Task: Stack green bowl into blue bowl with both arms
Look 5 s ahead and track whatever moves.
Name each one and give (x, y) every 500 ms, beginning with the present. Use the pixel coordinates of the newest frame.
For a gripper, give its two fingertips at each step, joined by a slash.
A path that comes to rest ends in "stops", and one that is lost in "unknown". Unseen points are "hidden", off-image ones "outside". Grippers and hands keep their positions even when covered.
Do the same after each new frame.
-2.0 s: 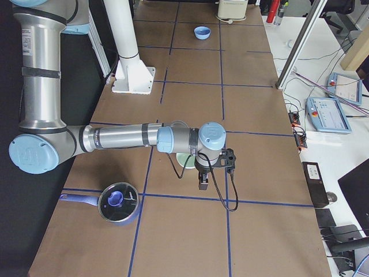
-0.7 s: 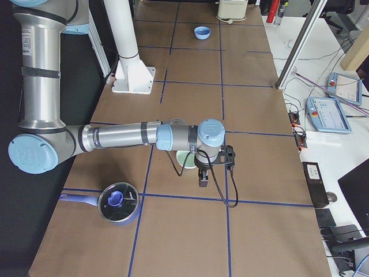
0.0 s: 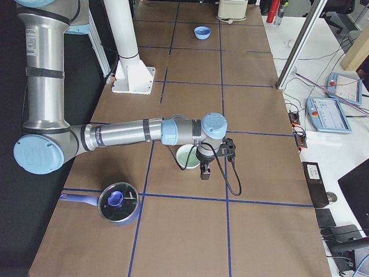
blue bowl: (202, 33) (202, 33) (202, 33) (202, 40) (202, 57) (202, 71) (200, 74) (198, 77) stops
robot's left gripper: (201, 4)/(200, 8) (203, 18)/(202, 22) (202, 28)/(202, 32) (202, 37)/(203, 37) (207, 49)/(207, 49) (199, 71)/(199, 71) (195, 75)/(196, 76) (195, 75)/(195, 75) (195, 68)/(197, 70) (198, 54)/(201, 55) (198, 53)/(201, 53)
robot's right gripper: (201, 158)/(202, 177) (201, 156)/(203, 175) (201, 156)/(203, 174) (201, 155)/(203, 173) (203, 153)/(205, 172) (204, 152)/(207, 171) (204, 152)/(207, 171) (203, 152)/(206, 171) (203, 151)/(206, 169) (201, 155)/(202, 172) (197, 160)/(197, 177)

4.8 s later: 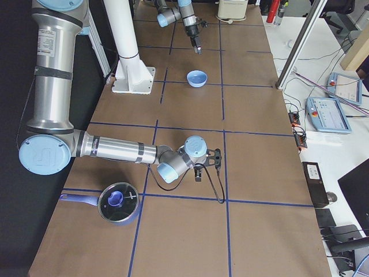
green bowl: hidden (189, 156) (195, 135) (201, 112) (201, 91) (201, 71) (199, 73) (198, 76) stops
robot's left gripper: (198, 53)/(201, 54) (198, 53)/(201, 53) (201, 50)/(204, 51) (204, 33)/(207, 34) (204, 29)/(207, 30) (204, 30)/(207, 31) (205, 30)/(207, 31) (205, 29)/(207, 31) (205, 30)/(207, 31) (204, 27)/(204, 30) (208, 11)/(206, 17)
robot's right gripper: (199, 159)/(199, 176) (193, 161)/(193, 176) (194, 160)/(194, 162) (201, 118)/(201, 119) (203, 81)/(202, 81) (198, 77)/(197, 78) (197, 79)/(197, 80) (198, 78)/(195, 83) (197, 71)/(192, 83) (204, 87)/(199, 99) (209, 127)/(209, 142)

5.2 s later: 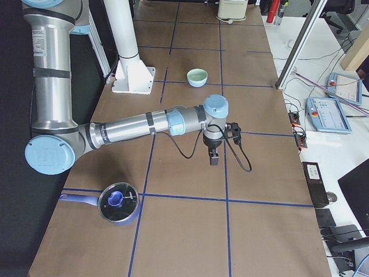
robot's left gripper: (209, 2)/(206, 7) outside/(200, 1) outside stops
robot's right gripper: (209, 147)/(212, 164) (205, 172)/(210, 192) (201, 179)/(206, 199) (201, 178)/(205, 199) (200, 180)/(204, 201) (202, 177)/(204, 198) (203, 175)/(205, 195) stops

